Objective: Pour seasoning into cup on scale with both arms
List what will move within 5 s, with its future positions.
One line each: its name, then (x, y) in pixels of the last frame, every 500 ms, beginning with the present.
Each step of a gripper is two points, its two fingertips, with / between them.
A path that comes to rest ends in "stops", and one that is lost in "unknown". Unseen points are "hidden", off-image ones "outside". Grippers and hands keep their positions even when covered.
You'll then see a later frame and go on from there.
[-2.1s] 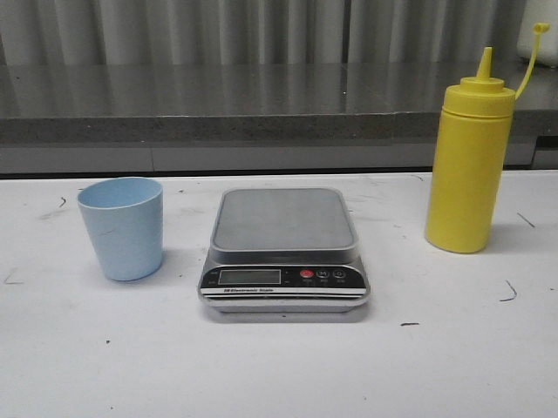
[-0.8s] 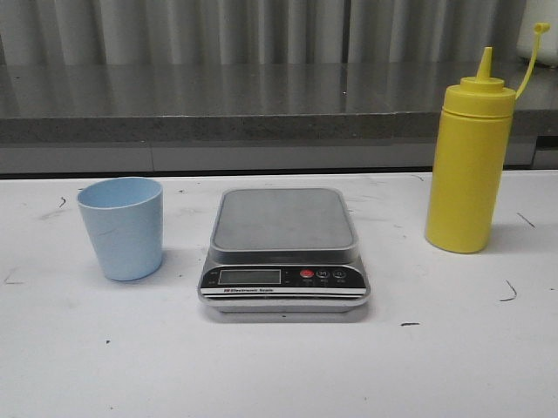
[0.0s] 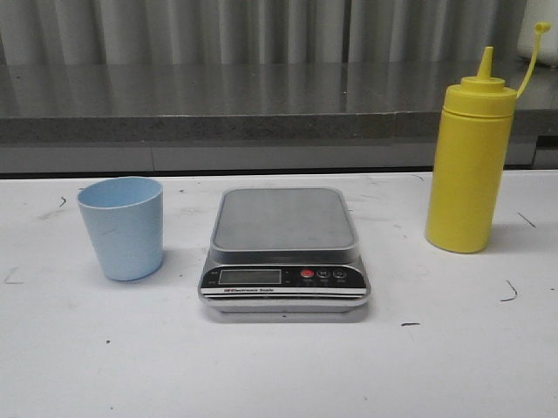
light blue cup: (123, 228) (123, 228) (123, 228) (125, 225) (127, 220) (130, 214) (239, 110) (276, 162) (279, 172) stops
robot's left gripper: outside outside outside (8, 138)/(54, 137) (58, 196)/(93, 197) (75, 180)/(78, 181) (181, 77)/(184, 77) (224, 136)/(227, 136) (211, 134)/(238, 134) (139, 9)/(174, 9) outside

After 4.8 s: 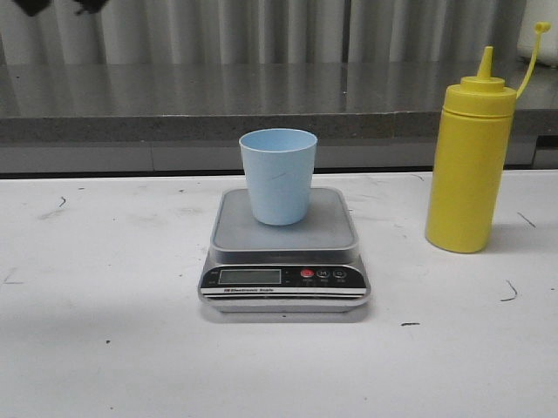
yellow squeeze bottle: (469, 162) (469, 162) (469, 162) (469, 162) (469, 162) (469, 162) (469, 162) (469, 162) (468, 161) (470, 155) (479, 100)
robot's right gripper: outside outside outside outside outside (511, 174)/outside (474, 179)/(537, 174) (452, 171)/(511, 166) (426, 149)/(481, 146) (430, 145)/(476, 143) (424, 79)/(471, 73)

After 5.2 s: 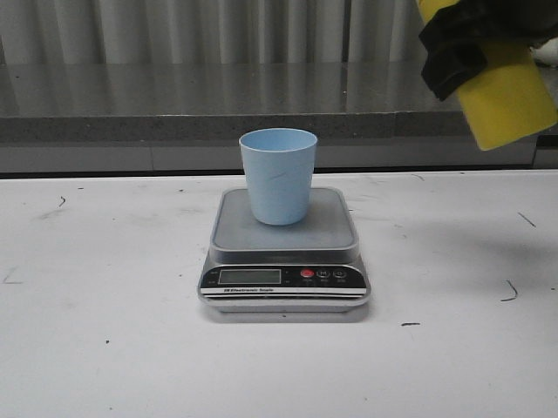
yellow squeeze bottle: (484, 57) (439, 47) (417, 62) (419, 72) (417, 70) (431, 66) (497, 53) (535, 85) (498, 107) (469, 123) (470, 151)
robot's right gripper: (427, 54)/(471, 38) (389, 85)/(399, 38) (396, 98)/(391, 50) (390, 96)/(369, 51) (389, 90)/(367, 45) (390, 106)/(410, 60) (448, 38)/(494, 9) (482, 103)/(530, 91) (438, 92)/(483, 84) (426, 110)/(468, 102) (428, 137)/(474, 130)

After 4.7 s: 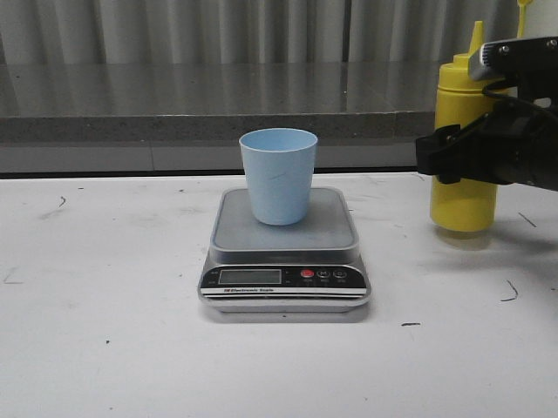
yellow squeeze bottle: (468, 140) (472, 158) stops
robot's right gripper: (429, 126)/(471, 120) (425, 134)/(478, 126) (460, 139)/(521, 130) (546, 139)/outside outside outside stops

